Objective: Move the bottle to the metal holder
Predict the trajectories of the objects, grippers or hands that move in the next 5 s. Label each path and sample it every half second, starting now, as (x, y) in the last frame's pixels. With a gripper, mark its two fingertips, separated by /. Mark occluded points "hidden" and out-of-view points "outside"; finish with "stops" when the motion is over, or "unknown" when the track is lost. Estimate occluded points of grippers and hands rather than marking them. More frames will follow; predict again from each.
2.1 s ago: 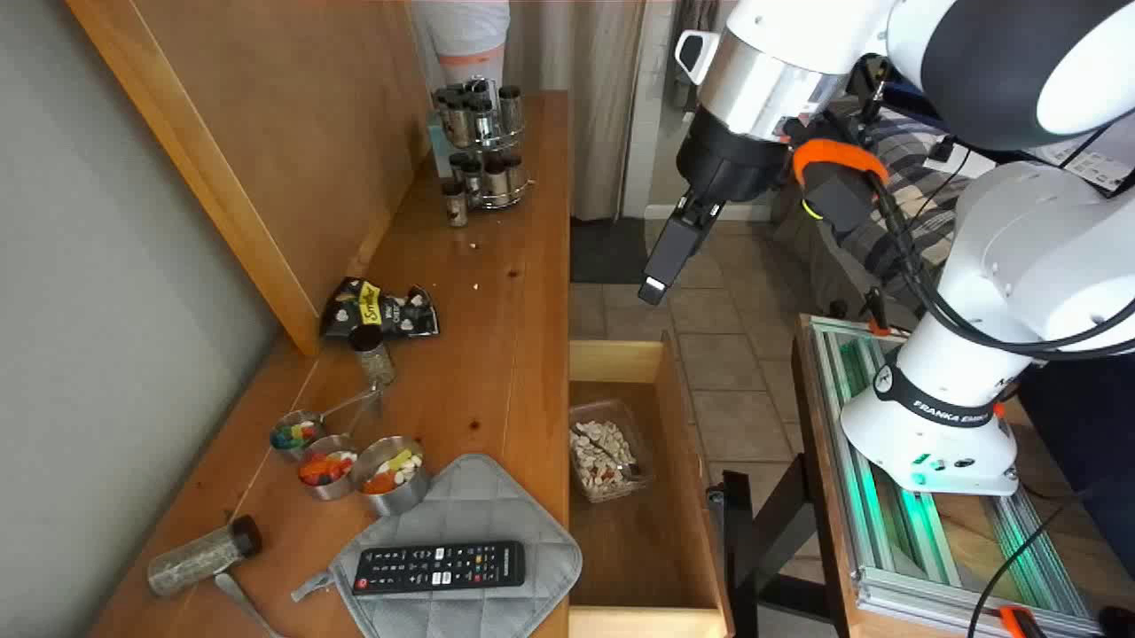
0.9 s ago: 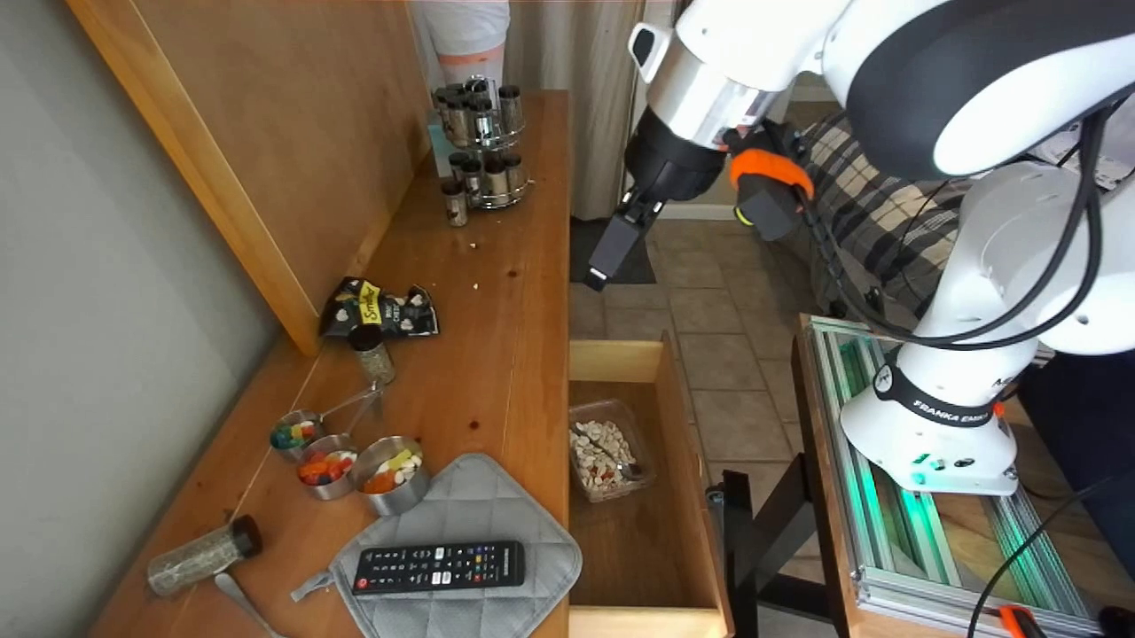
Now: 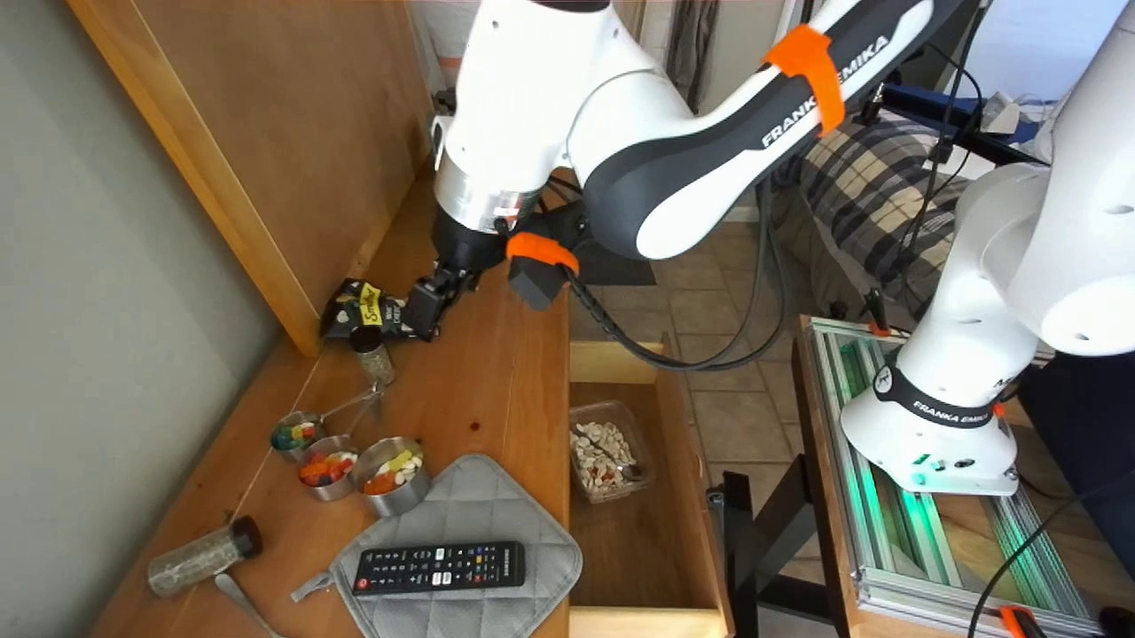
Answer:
glass spice bottle with black cap: (372, 354) (372, 354) (372, 354) (372, 354) (372, 354) (372, 354) (372, 354) (372, 354) (372, 355) (371, 356) (375, 332)
gripper: (462, 288)/(421, 333) (441, 307)/(395, 348) (440, 306)/(394, 347) (432, 307)/(389, 349) (405, 316)/(364, 356) (387, 332)/(347, 374) (386, 338)/(347, 380) (387, 333)/(347, 374) (387, 334)/(351, 367) (377, 344)/(354, 363) (376, 317)/(352, 335)

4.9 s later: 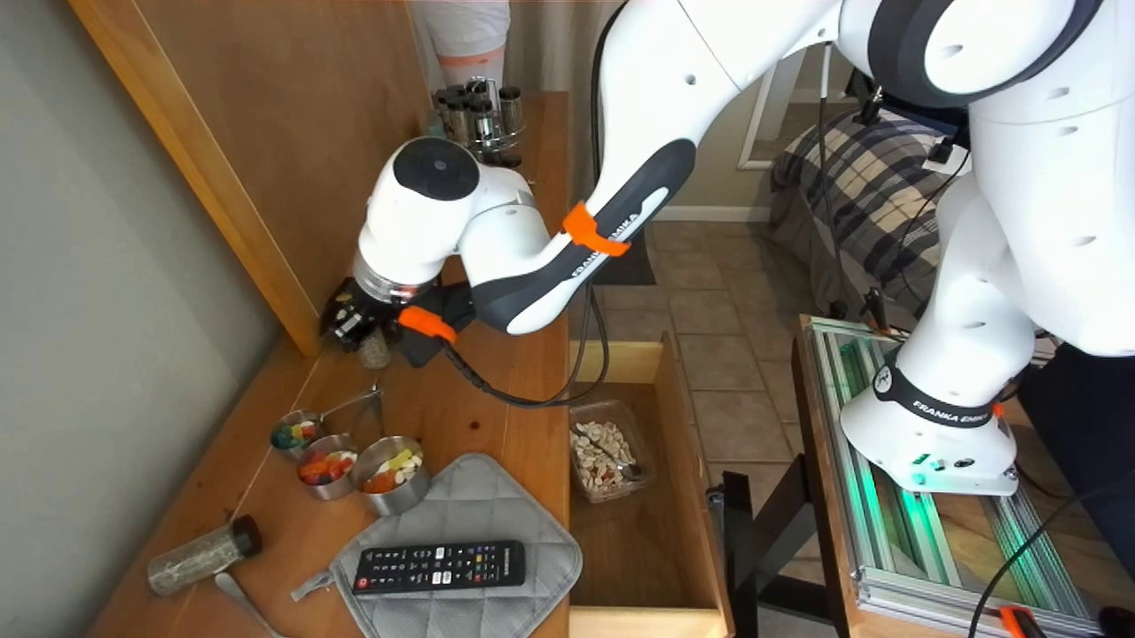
glass spice bottle with black cap: (369, 339) (419, 287) (504, 229) (549, 175) (553, 161) (555, 151) (552, 139) (542, 130) (533, 120) (522, 106) (510, 103)
gripper: (375, 326)/(351, 345) (425, 273)/(400, 287) (513, 217)/(488, 226) (558, 164)/(534, 171) (561, 146)/(537, 152) (566, 141)/(542, 147) (548, 124)/(525, 130) (529, 113)/(506, 119) (543, 107)/(522, 113) (529, 91)/(508, 95) (521, 93)/(499, 95)

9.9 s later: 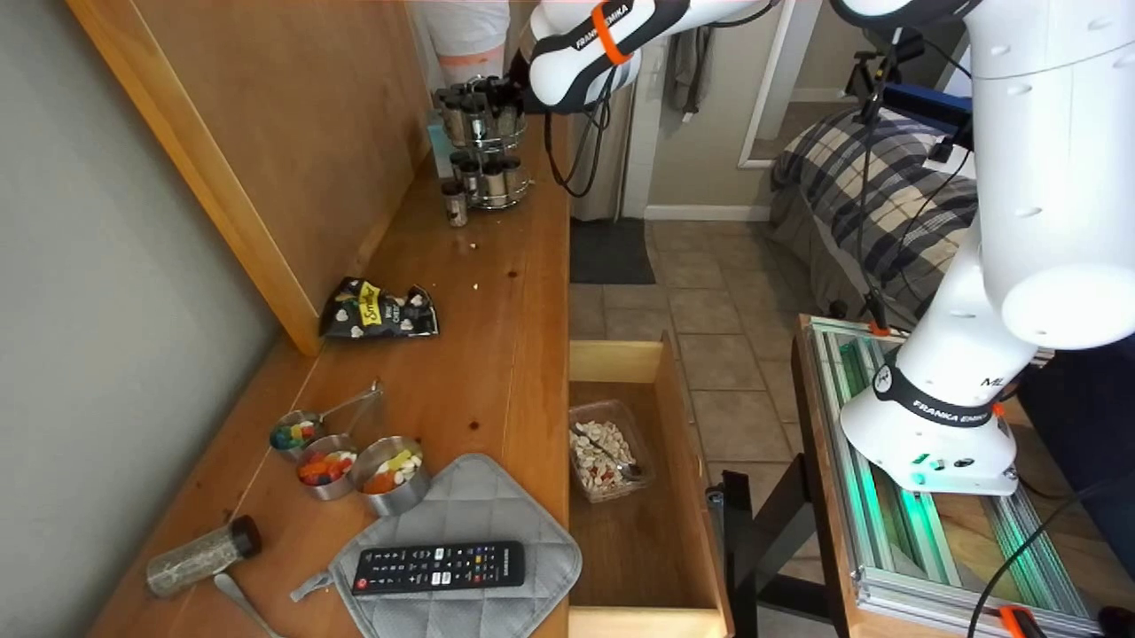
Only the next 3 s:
gripper: (514, 112)/(495, 114) (520, 116)/(492, 118) (532, 119)/(494, 123) (543, 121)/(504, 127) (553, 133)/(513, 140) (543, 151)/(506, 164) (534, 165)/(509, 183)

